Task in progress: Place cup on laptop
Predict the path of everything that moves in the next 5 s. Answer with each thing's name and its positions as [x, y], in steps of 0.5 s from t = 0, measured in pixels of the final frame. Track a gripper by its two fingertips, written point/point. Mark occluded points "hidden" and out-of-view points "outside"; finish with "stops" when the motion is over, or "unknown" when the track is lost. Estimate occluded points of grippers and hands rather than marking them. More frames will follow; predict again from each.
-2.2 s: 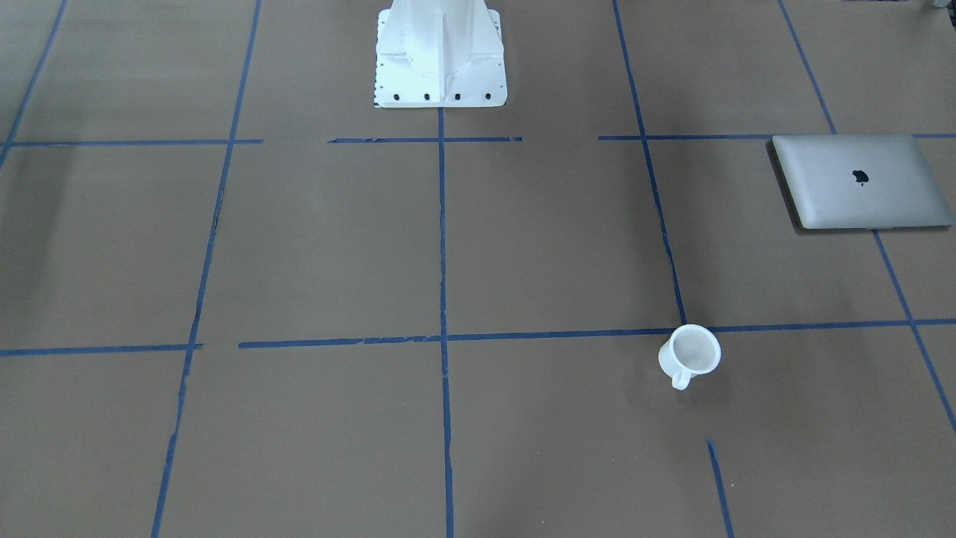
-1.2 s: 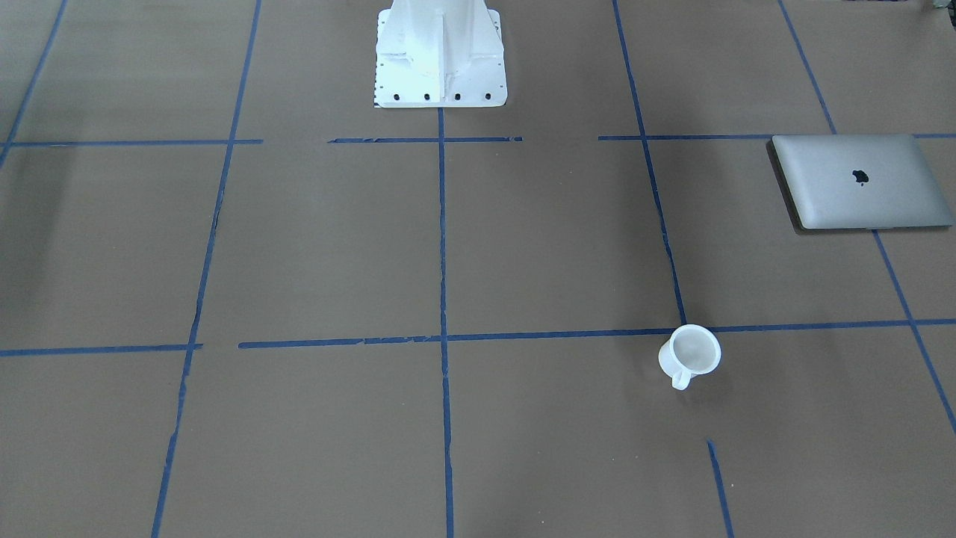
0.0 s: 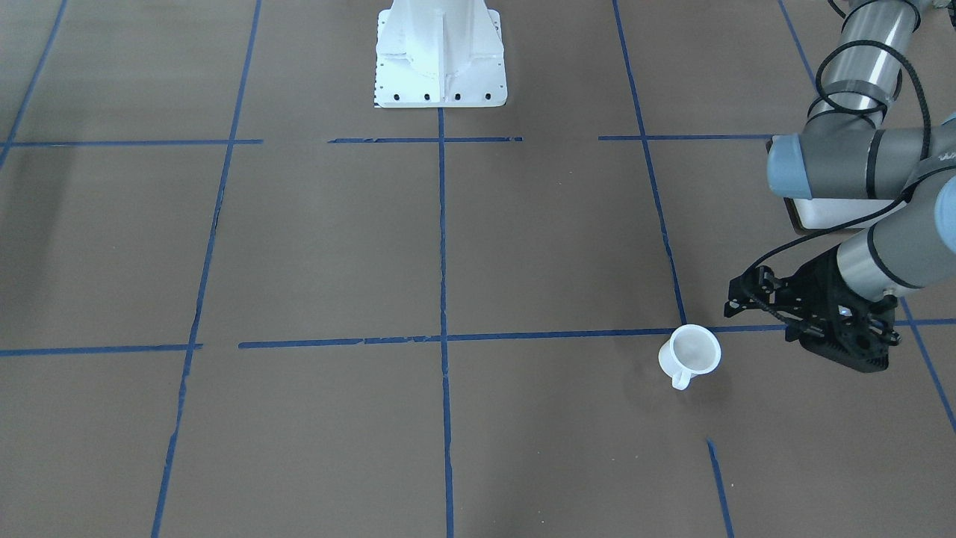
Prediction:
white cup: [689, 354] [689, 354] [689, 354] [700, 340] [721, 313] [743, 286] [796, 230] [862, 168] [880, 157] [875, 159] [870, 160]
robot's left gripper: [783, 335]/[727, 312] [734, 385]/[679, 366] [713, 390]/[662, 372] [703, 389]/[659, 372] [684, 385]/[673, 381] [717, 369]/[707, 366] [797, 264]/[787, 262] [875, 193]/[866, 193] [885, 185]/[877, 185] [869, 180]/[863, 181] [869, 189]/[862, 189]

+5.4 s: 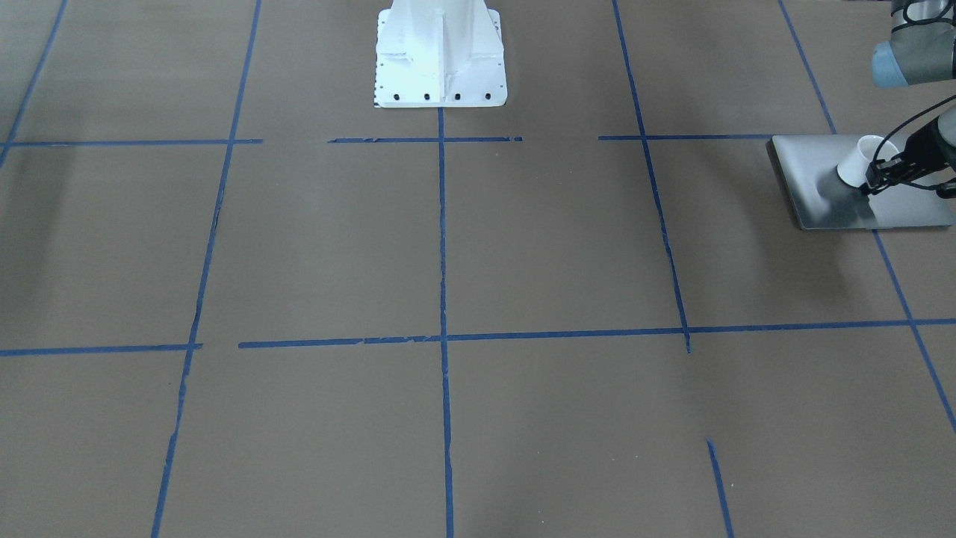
robot's left gripper: [870, 192]/[863, 192] [887, 189]/[859, 192] [946, 183]/[901, 184] outside outside outside outside outside outside stops

